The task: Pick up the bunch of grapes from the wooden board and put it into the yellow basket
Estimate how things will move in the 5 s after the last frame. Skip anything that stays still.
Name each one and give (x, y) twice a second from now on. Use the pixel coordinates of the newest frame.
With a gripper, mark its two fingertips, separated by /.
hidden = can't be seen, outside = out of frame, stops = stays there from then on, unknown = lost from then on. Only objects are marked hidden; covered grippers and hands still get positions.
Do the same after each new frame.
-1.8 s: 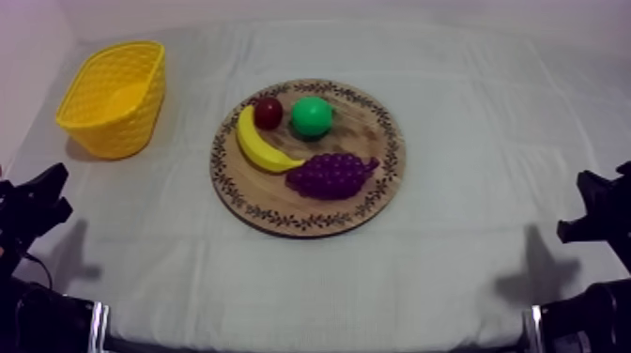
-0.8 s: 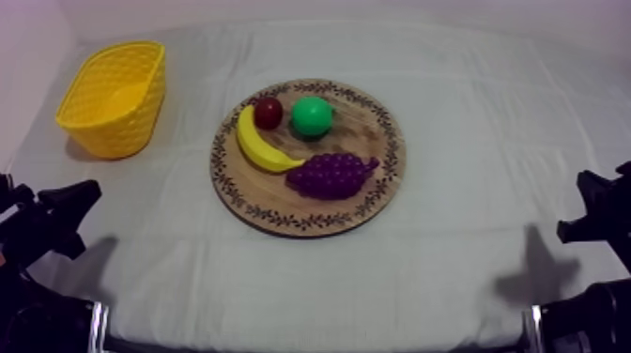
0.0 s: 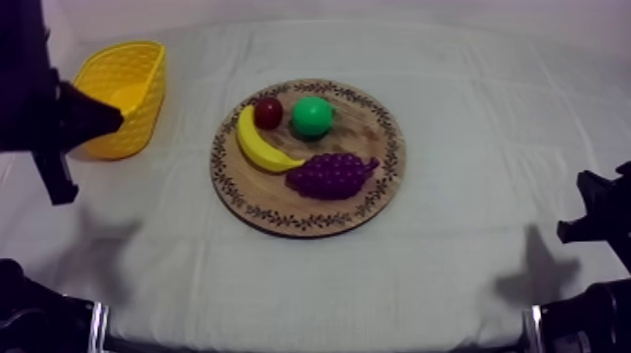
purple bunch of grapes: (332, 176) (332, 176) (332, 176) (332, 176) (332, 176) (331, 176) (331, 175) (330, 174) (329, 172) (324, 147) (307, 78)
robot's left gripper: (115, 128)/(115, 128) (182, 90)/(182, 90) (288, 107)/(288, 107) (326, 118)/(327, 123) (325, 92)/(340, 142) (314, 95)/(336, 166) (312, 125)/(334, 188) (314, 140)/(334, 199) (315, 154)/(330, 193) (307, 137)/(326, 178) (283, 67)/(311, 110)

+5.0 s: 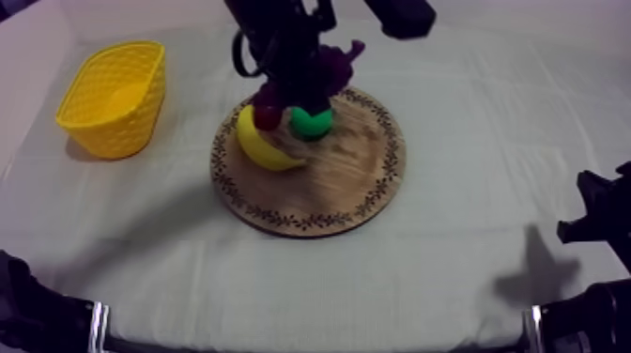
purple bunch of grapes: (307, 78) (219, 17) (112, 17) (92, 45) (106, 65) (121, 85) (127, 97) stops
robot's left gripper: (283, 67)/(311, 110) (201, 23)/(232, 49) (100, 24)/(133, 33) (77, 50)/(109, 53) (94, 84)/(126, 88) (95, 92)/(135, 95) (87, 86)/(133, 87) (64, 73)/(109, 70) (27, 69)/(59, 65) (33, 102)/(42, 102) (50, 155)/(50, 155)

